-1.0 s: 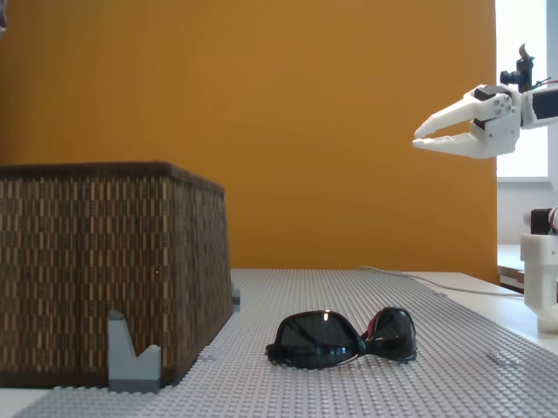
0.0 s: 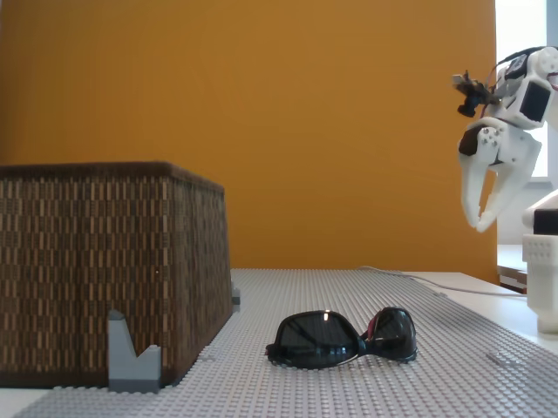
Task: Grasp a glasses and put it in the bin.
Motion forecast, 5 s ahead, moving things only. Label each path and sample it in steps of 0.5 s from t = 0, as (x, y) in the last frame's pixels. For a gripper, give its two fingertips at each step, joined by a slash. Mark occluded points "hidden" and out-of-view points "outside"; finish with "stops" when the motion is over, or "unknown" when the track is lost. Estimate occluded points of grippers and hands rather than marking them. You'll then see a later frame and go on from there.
black sunglasses: (341, 338) (340, 338) (339, 338) (341, 337) (354, 331) (329, 191) (265, 94) (177, 110) (168, 157) hidden hidden
gripper: (479, 232)/(479, 232) (457, 249)/(431, 240) (435, 309)/(400, 301) (407, 335)/(373, 326) (393, 325)/(393, 325) (355, 199)/(355, 199) (293, 123)/(293, 123) (204, 135)/(204, 135) (182, 174)/(181, 170) (204, 197)/(197, 186) (205, 190)/(195, 175)

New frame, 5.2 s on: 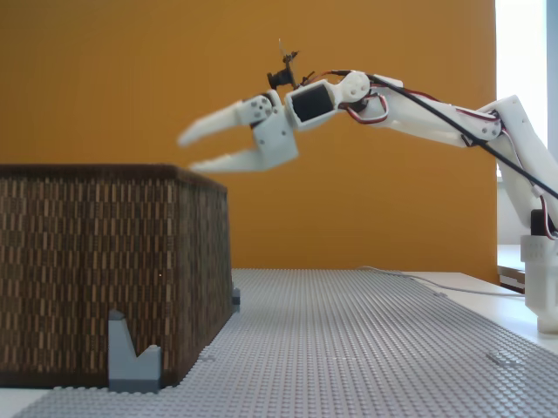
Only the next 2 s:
gripper: (189, 164)/(181, 145) (239, 40)/(240, 18) (348, 74)/(351, 58) (416, 98)/(416, 86) (446, 133)/(445, 123)

